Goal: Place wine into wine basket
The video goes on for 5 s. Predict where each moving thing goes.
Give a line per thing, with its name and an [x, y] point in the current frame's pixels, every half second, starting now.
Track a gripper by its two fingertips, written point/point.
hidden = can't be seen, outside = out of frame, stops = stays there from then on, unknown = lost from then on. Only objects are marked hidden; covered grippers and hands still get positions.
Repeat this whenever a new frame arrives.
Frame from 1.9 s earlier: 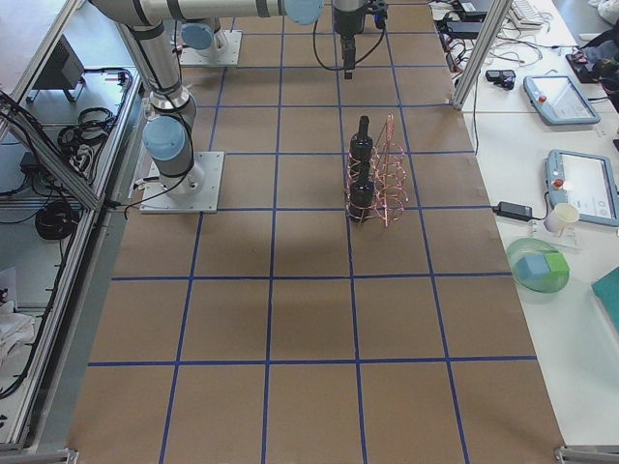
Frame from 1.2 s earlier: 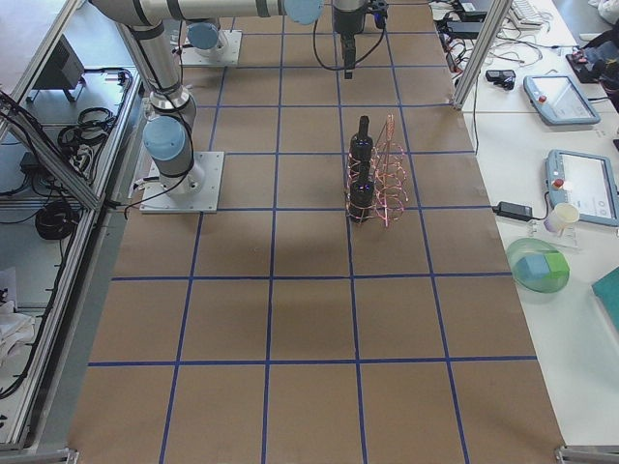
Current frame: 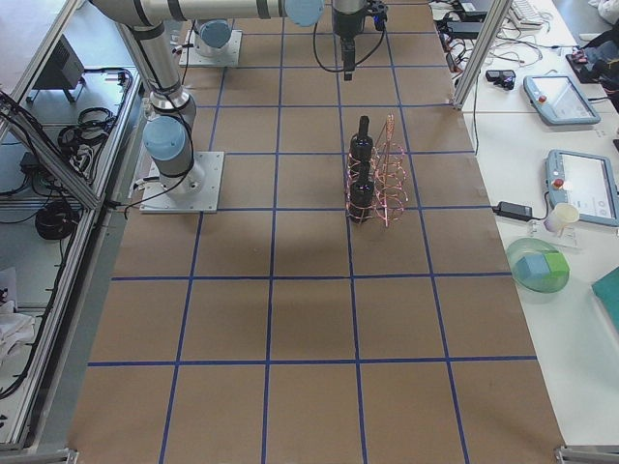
dark wine bottle: hidden hidden hidden hidden hidden hidden hidden [359, 17] [350, 28] [332, 50] [319, 66]
robot's left gripper: outside outside outside outside outside outside outside outside outside [337, 16]/[340, 21] [321, 36]/[324, 41]

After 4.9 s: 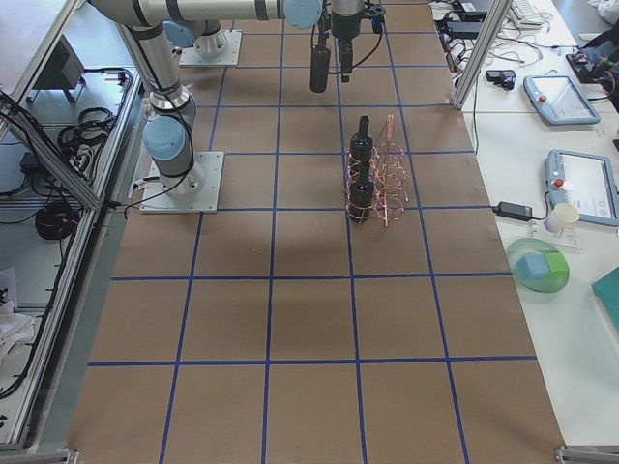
dark wine bottle: [320, 65] [315, 70] [313, 72] [312, 74] [310, 76] stops
robot's left gripper: [323, 33]/[326, 38] [318, 40]/[322, 45] [315, 45]/[319, 50] [315, 45]/[318, 51] [314, 47]/[318, 52] [312, 49]/[316, 54] [313, 37]/[323, 50] outside/[343, 11] outside outside outside
robot's right gripper: [343, 63]/[345, 81] [343, 63]/[345, 81] [343, 63]/[345, 82] [341, 62]/[343, 80] [341, 61]/[343, 80] [342, 62]/[343, 80] [342, 62]/[343, 81] [343, 62]/[344, 80] [337, 50]/[337, 68] [316, 27]/[315, 43] [304, 24]/[302, 39]

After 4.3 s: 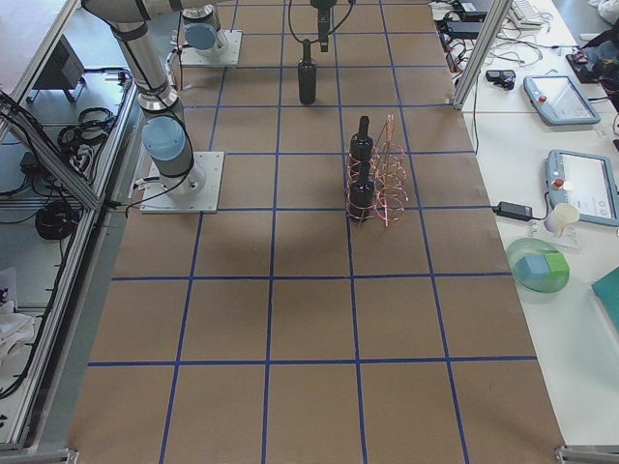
robot's right gripper: [325, 34]/[324, 51] [308, 24]/[306, 39] [304, 26]/[301, 42] [302, 32]/[300, 47] [299, 41]/[297, 55] [301, 43]/[300, 56] [303, 45]/[302, 57] [304, 46]/[303, 57] stops

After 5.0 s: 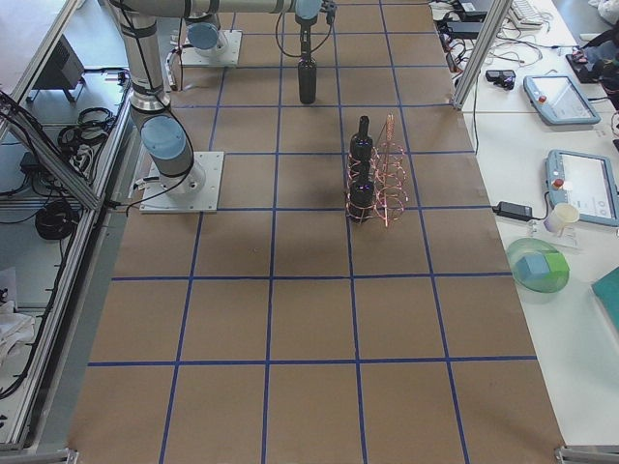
dark wine bottle: [307, 77] [314, 74] [321, 73] [326, 92] [330, 111] [335, 131] [347, 133] [359, 136] [365, 140] [365, 145] [365, 150]
robot's right gripper: [304, 50]/[304, 58] [305, 51]/[305, 57] [319, 46]/[319, 52] [332, 56]/[333, 62] [331, 82]/[332, 89] [333, 99]/[335, 107] [344, 107]/[348, 114] [356, 109]/[360, 117] [363, 114]/[368, 122] [362, 120]/[367, 127] [362, 123]/[366, 130]

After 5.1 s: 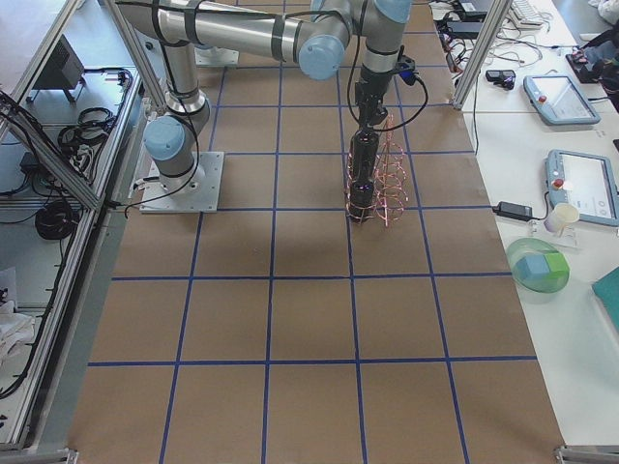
dark wine bottle: [365, 152] [365, 156] [365, 160] [364, 163] [364, 166] [364, 169] [363, 172] stops
robot's right gripper: [362, 124]/[367, 131] [363, 128]/[368, 135] [364, 132]/[368, 140] [362, 136]/[367, 144] [362, 138]/[367, 145] [363, 140]/[367, 148] [362, 143]/[367, 151] [360, 146]/[365, 153] [357, 143]/[365, 157] [354, 120]/[366, 137] [350, 84]/[357, 103]

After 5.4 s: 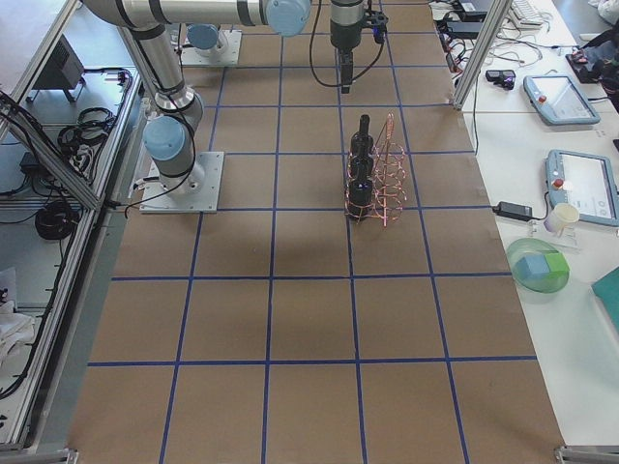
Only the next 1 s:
robot's right gripper: [344, 71]/[345, 92] [336, 69]/[337, 87] [334, 64]/[335, 82]

